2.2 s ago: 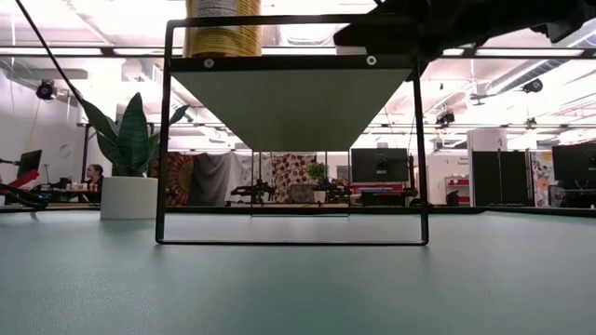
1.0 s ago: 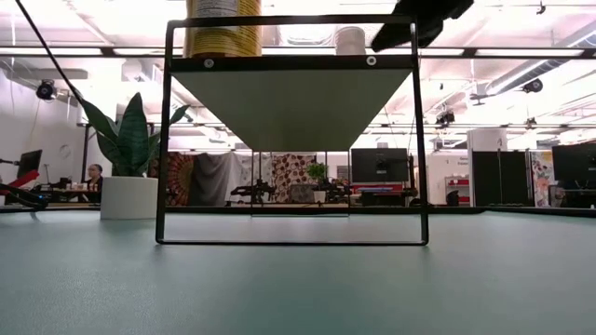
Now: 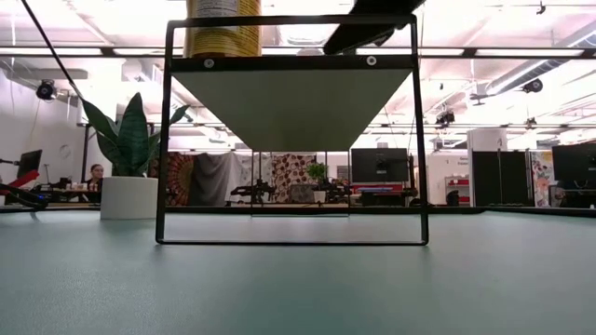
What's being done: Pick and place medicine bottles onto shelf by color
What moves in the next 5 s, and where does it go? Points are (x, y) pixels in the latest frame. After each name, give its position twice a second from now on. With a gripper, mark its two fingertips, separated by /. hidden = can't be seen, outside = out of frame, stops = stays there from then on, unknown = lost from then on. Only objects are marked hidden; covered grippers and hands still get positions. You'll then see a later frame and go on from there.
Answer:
robot's left gripper: outside outside outside outside (311, 3)/(311, 2) (310, 27)/(310, 27) (303, 36)/(304, 35) (306, 44)/(306, 44) (298, 50)/(298, 50) (306, 26)/(306, 26) outside
robot's right gripper: (333, 53)/(333, 53) (332, 28)/(332, 28) (384, 30)/(384, 30) (406, 46)/(406, 46) (427, 40)/(427, 40) (428, 40)/(428, 40) (428, 40)/(428, 40) (428, 40)/(428, 40) (428, 41)/(428, 41) (428, 41)/(428, 41) (405, 29)/(405, 29)

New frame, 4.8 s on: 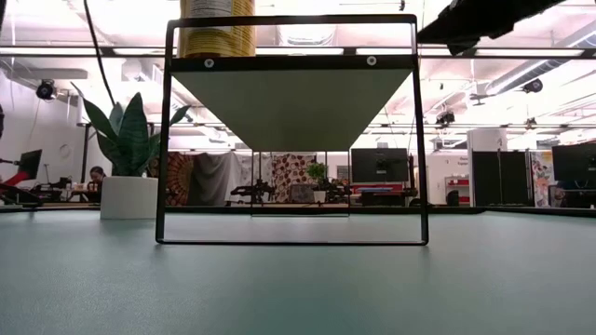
robot's right gripper: (423, 35)/(423, 35) (367, 1)/(367, 1) (325, 3)/(325, 3) (300, 39)/(300, 39) (300, 57)/(300, 57) (294, 57)/(294, 57) (293, 60)/(293, 60) (296, 60)/(296, 60) (293, 68)/(293, 68) (291, 52)/(291, 52) (347, 28)/(347, 28)

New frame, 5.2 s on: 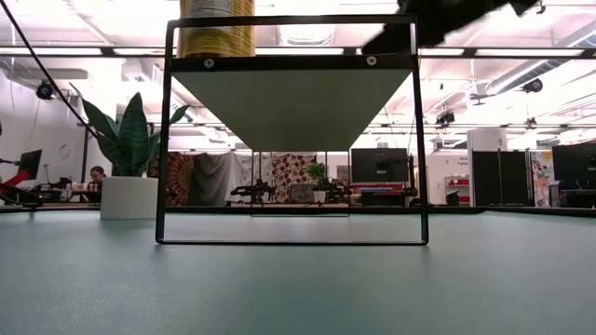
robot's left gripper: outside outside outside outside outside (125, 20)/(124, 20) (128, 24)/(127, 23) (129, 27)/(128, 27) stops
robot's right gripper: (364, 45)/(364, 45) (396, 43)/(396, 43) (444, 16)/(444, 16) (467, 22)/(467, 22) (471, 15)/(471, 15) (483, 9)/(483, 9) (478, 22)/(478, 22) (462, 82)/(462, 82) stops

